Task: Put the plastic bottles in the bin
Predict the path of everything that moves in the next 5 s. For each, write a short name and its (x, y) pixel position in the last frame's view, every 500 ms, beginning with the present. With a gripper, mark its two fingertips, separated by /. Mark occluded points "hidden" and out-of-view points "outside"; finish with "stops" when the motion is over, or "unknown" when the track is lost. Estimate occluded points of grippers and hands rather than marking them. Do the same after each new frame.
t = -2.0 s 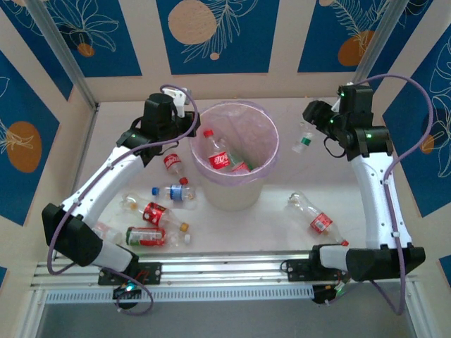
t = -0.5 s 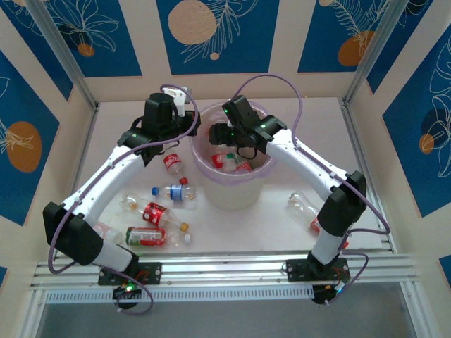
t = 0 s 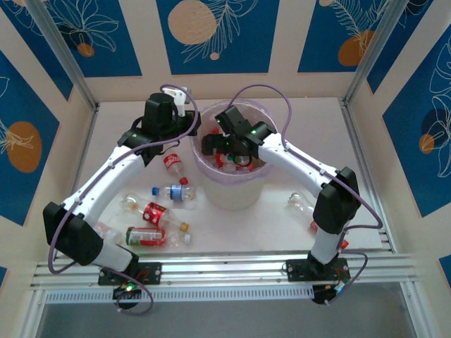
small green-label bottle: (229, 158) (238, 162) (248, 161) (253, 161) (254, 161) stops
large red-cap cola bottle: (316, 218) (316, 218) (316, 218) (316, 218) (316, 219) (316, 219) (316, 219) (317, 213) (325, 205) (327, 202) (321, 205)
robot's right gripper: (210, 144)/(235, 146) (209, 143)/(235, 142) (217, 127)/(246, 123) (287, 125)/(319, 131) (307, 190)/(331, 205) (304, 203)/(324, 223) (306, 205)/(324, 227) (306, 198)/(323, 220) (300, 179)/(318, 198) (314, 174)/(339, 182) (307, 181)/(331, 187)

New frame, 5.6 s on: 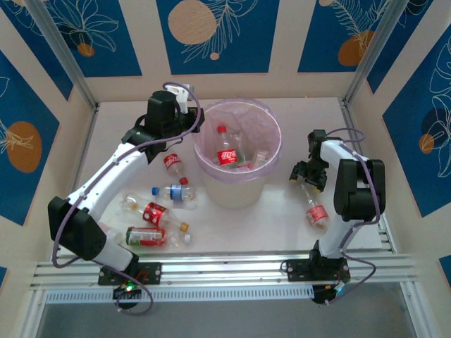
large red-cap cola bottle: (314, 208) (309, 210) (309, 211) (308, 214) (302, 204) (303, 198) (301, 195) (306, 180) (312, 135) (264, 96) (237, 130)
robot's right gripper: (299, 182)/(316, 189) (290, 176)/(315, 183) (290, 193)/(316, 198) (292, 200)/(315, 203) (298, 181)/(312, 184) (295, 177)/(319, 185) (293, 194)/(313, 204) (300, 186)/(314, 193) (314, 132)/(330, 140) (258, 95)/(272, 99) (226, 135)/(240, 136)

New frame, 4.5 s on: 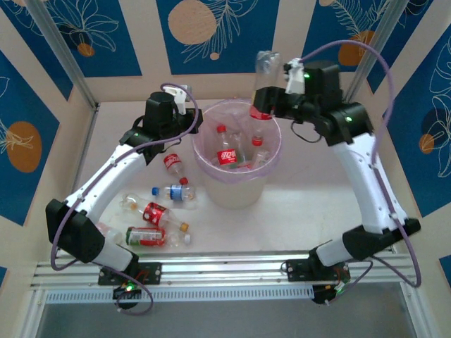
large red-cap cola bottle: (264, 96) (237, 130) (231, 145) (224, 150) (223, 151) (222, 151) (219, 153) (217, 156) (217, 159) stops
robot's left gripper: (199, 112)/(199, 112) (199, 112)/(199, 112) (199, 112)/(199, 112) (199, 112)/(199, 112) (199, 112)/(199, 112) (202, 109)/(202, 109) (182, 114)/(207, 114) (130, 122)/(156, 115) (156, 148)/(177, 139) (156, 156)/(177, 147) (164, 161)/(177, 155)
robot's right gripper: (259, 95)/(274, 99) (226, 134)/(240, 135) (224, 148)/(241, 147) (216, 150)/(242, 146) (238, 126)/(267, 123) (273, 136)/(288, 140) (274, 137)/(280, 139) stops

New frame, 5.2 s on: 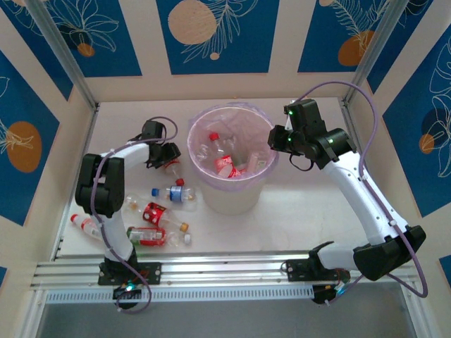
slim red-cap cola bottle: (170, 161) (155, 115) (196, 92) (230, 125) (233, 135) (238, 141) (238, 148) (238, 153) stops
robot's left gripper: (165, 161)/(176, 154) (148, 114)/(159, 107) (191, 87)/(204, 88) (225, 125)/(237, 129) (231, 134)/(241, 138) (227, 133)/(246, 141) (237, 129)/(246, 133) (239, 138)/(247, 141) (201, 118)/(225, 125) (147, 173)/(166, 159) (156, 191)/(172, 172)

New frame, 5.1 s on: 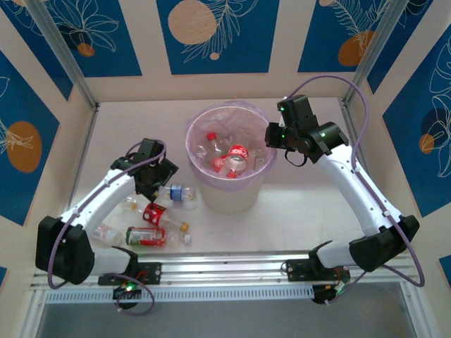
blue-label water bottle: (175, 192) (175, 192) (175, 193) (173, 190) (155, 142) (198, 104) (235, 122) (246, 138) (251, 147) stops
robot's left gripper: (157, 191)/(172, 172) (165, 198)/(179, 179) (171, 200)/(181, 184) (173, 193)/(180, 182) (153, 149)/(160, 139) (185, 92)/(197, 88) (235, 135)/(246, 134) (243, 139)/(254, 137) (231, 141)/(252, 138) (232, 144)/(244, 142) (232, 142)/(247, 142)

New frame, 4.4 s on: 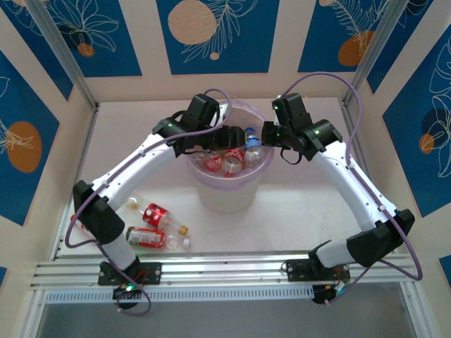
yellow-cap red-label bottle: (154, 215) (154, 215) (154, 215) (154, 215) (155, 213) (156, 211) (158, 209) (160, 206) (160, 147) (185, 79) (206, 116)
robot's left gripper: (230, 142)/(243, 140) (233, 144)/(246, 144) (210, 126)/(236, 128) (134, 166)/(161, 154) (138, 210)/(158, 195) (143, 216)/(161, 201) (148, 217)/(166, 199) (152, 211)/(164, 198) (123, 134)/(140, 126) (171, 77)/(189, 76) (216, 120)/(231, 124)

